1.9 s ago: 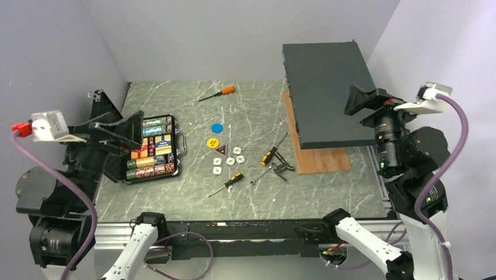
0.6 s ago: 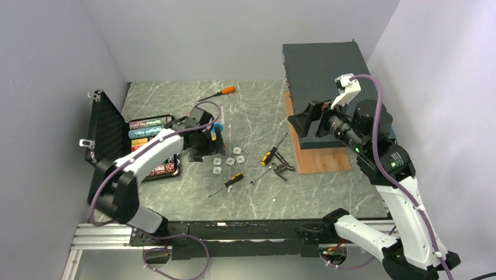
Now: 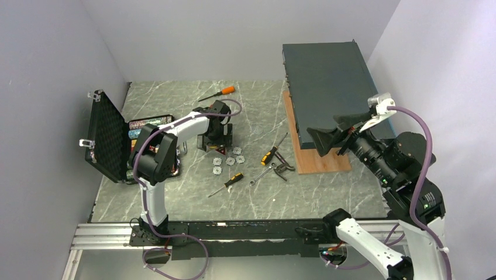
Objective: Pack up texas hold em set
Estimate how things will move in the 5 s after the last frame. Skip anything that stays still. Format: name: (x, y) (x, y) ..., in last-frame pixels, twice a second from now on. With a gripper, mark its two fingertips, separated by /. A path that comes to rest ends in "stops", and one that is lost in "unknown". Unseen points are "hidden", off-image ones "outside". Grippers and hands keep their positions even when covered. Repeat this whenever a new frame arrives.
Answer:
red and black triangular button: (222, 150) (222, 150) (221, 150) (219, 148) (196, 132) (158, 139) (160, 144) (163, 144) (163, 145) (163, 145) hidden
robot's left gripper: (207, 150)/(227, 150) (208, 149)/(227, 150) (210, 150)/(226, 151) (212, 150)/(224, 150) (188, 131)/(202, 131) (149, 138)/(163, 137) (152, 145)/(165, 144) (155, 145)/(169, 144) (150, 135)/(172, 132) (200, 144)/(219, 145) (207, 137)/(226, 137)
robot's right gripper: (308, 126)/(333, 115) (308, 127)/(333, 116) (307, 128)/(331, 117) (306, 128)/(330, 117) (304, 128)/(328, 117) (295, 131)/(317, 118) (295, 132)/(317, 119) (293, 132)/(314, 119) (291, 131)/(312, 118) (289, 129)/(310, 118) (290, 123)/(312, 113)

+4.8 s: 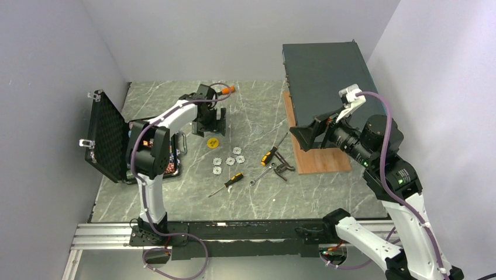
yellow round button: (213, 143) (213, 143) (213, 143) (213, 143) (197, 131) (148, 131) (138, 140) (137, 143) (138, 144) (139, 144) hidden
robot's left gripper: (205, 136)/(224, 135) (205, 142)/(222, 143) (205, 143)/(218, 143) (208, 143)/(218, 144) (194, 132)/(204, 132) (141, 130)/(152, 127) (132, 142)/(142, 139) (133, 148)/(142, 144) (131, 146)/(144, 141) (145, 133)/(167, 126) (207, 126)/(225, 126)
robot's right gripper: (291, 126)/(312, 116) (290, 120)/(313, 111) (289, 120)/(311, 111) (289, 120)/(311, 111) (287, 121)/(309, 112) (283, 118)/(304, 109) (281, 115)/(303, 106) (280, 115)/(300, 107) (279, 116)/(299, 107) (279, 116)/(299, 107) (284, 118)/(305, 109)

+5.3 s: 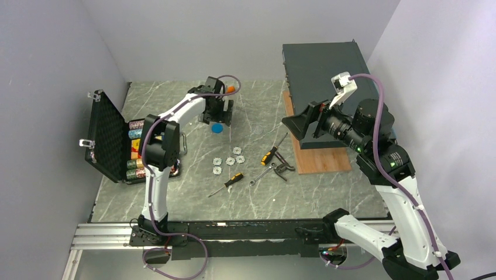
blue round button: (217, 128) (217, 128) (217, 128) (217, 128) (217, 128) (188, 126) (147, 133) (138, 140) (138, 142) stops
robot's left gripper: (209, 123)/(228, 125) (209, 125)/(226, 127) (210, 128)/(224, 129) (212, 128)/(224, 129) (213, 127)/(222, 129) (177, 114)/(187, 112) (140, 136)/(148, 130) (134, 144)/(140, 137) (135, 146)/(142, 139) (136, 147)/(143, 140) (132, 148)/(146, 134)
robot's right gripper: (284, 118)/(304, 110) (284, 118)/(304, 110) (281, 116)/(301, 110) (283, 116)/(304, 109) (285, 115)/(306, 108) (284, 115)/(305, 108) (276, 113)/(297, 107) (274, 111)/(294, 106) stops

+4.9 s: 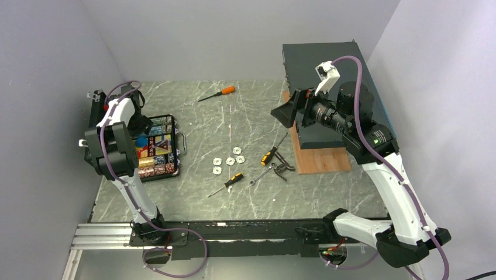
clear round dealer button: (258, 130) (258, 130) (258, 130) (258, 130) (257, 130) (257, 131) (255, 131) (223, 126) (175, 129) (145, 150) (141, 149)
robot's left gripper: (131, 149)/(146, 135) (174, 119)/(194, 110) (235, 132)/(253, 135) (244, 130)/(262, 135) (246, 128)/(262, 132) (250, 128)/(263, 131) (252, 127)/(261, 130) (223, 126)/(232, 128) (145, 143)/(155, 139) (132, 155)/(142, 152) (130, 157)/(140, 154)
robot's right gripper: (272, 111)/(292, 106) (274, 112)/(293, 107) (280, 116)/(299, 110) (280, 118)/(300, 111) (282, 119)/(302, 112) (282, 119)/(302, 113) (283, 120)/(303, 113) (283, 119)/(303, 112) (278, 117)/(297, 111) (274, 117)/(293, 110) (273, 117)/(292, 111)

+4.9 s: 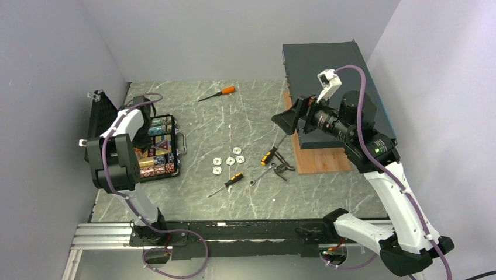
robot's left gripper: (131, 156)/(141, 153) (131, 157)/(141, 154) (131, 156)/(141, 151) (131, 155)/(143, 150) (127, 152)/(145, 142) (167, 127)/(187, 126) (150, 109)/(173, 102) (151, 102)/(174, 96) (153, 106)/(173, 99) (158, 108)/(175, 100) (157, 107)/(174, 99)
robot's right gripper: (273, 117)/(292, 111) (273, 117)/(291, 111) (272, 118)/(290, 112) (272, 118)/(290, 112) (274, 120)/(293, 114) (283, 128)/(305, 124) (232, 154)/(256, 142) (227, 163)/(241, 157) (240, 165)/(251, 160) (237, 162)/(246, 157) (237, 162)/(245, 157)

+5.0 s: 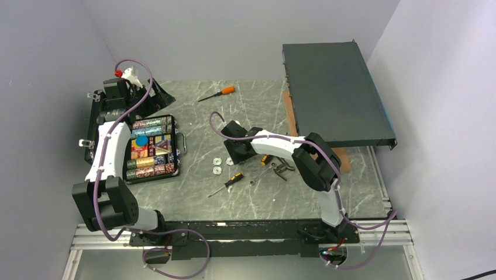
robot's left gripper: (157, 107)/(174, 99) (158, 107)/(174, 99) (158, 107)/(174, 98) (158, 106)/(174, 97) (203, 123)/(221, 120) (220, 152)/(239, 157) (208, 167)/(224, 167) (209, 171)/(222, 171) (212, 170)/(221, 171) (214, 167)/(220, 168) (212, 159)/(225, 159)
robot's right gripper: (237, 162)/(245, 157) (237, 160)/(244, 157) (237, 159)/(244, 156) (236, 157)/(243, 154) (241, 131)/(259, 124) (273, 126)/(299, 120) (285, 135)/(310, 129) (291, 138)/(316, 132) stops

